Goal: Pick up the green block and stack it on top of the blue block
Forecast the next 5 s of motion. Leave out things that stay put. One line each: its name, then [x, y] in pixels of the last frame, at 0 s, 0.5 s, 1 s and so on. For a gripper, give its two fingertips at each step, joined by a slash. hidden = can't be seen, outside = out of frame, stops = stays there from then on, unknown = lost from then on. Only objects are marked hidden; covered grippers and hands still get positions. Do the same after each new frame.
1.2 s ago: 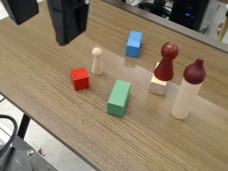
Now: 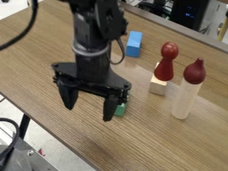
green block: [119, 98] [119, 98] [119, 96] [119, 92] [119, 88] [132, 66] [138, 47] [134, 39] [133, 34] stops
black robot gripper: [70, 110]/[107, 121] [88, 103]/[121, 112] [101, 96]/[130, 104] [106, 90]/[130, 97] [110, 84]/[130, 90] [123, 62]/[142, 67] [129, 45]/[148, 47] [126, 37]/[143, 39] [125, 32]/[142, 34] [124, 32]/[143, 35] [120, 34]/[144, 37]

